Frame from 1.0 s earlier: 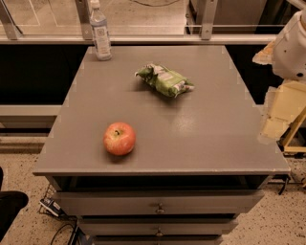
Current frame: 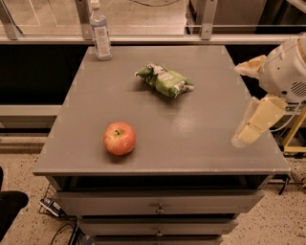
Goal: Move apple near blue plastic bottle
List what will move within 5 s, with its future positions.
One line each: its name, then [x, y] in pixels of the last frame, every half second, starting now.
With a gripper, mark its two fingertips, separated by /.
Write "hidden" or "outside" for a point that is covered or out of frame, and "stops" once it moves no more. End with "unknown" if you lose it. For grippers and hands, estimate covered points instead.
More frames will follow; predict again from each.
red apple: [120, 139] [120, 139] [120, 139] [120, 139] [120, 139] [120, 139] [120, 139] [119, 139] [117, 141] [116, 142] [118, 128]
robot gripper: [235, 69]/[236, 143] [209, 74]/[205, 145] [189, 75]/[184, 147] [171, 77]/[167, 148] [152, 80]/[147, 149] [139, 93]/[137, 162] [130, 105]/[131, 174] [121, 117]/[121, 169] [114, 125]/[114, 160] [113, 125]/[113, 160] [116, 113]/[115, 147]

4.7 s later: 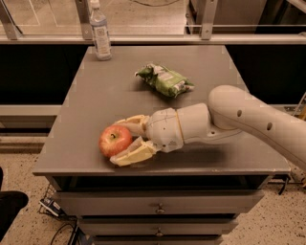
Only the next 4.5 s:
red apple: [116, 142] [119, 122] [126, 93] [130, 65] [127, 52] [130, 55] [132, 59] stops
robot gripper: [113, 125]/[112, 160] [118, 107]/[116, 140] [126, 80]/[121, 108] [132, 57]/[124, 77] [128, 45]/[120, 61] [131, 49]/[122, 64] [133, 53]/[124, 67] [134, 52]/[126, 69] stops

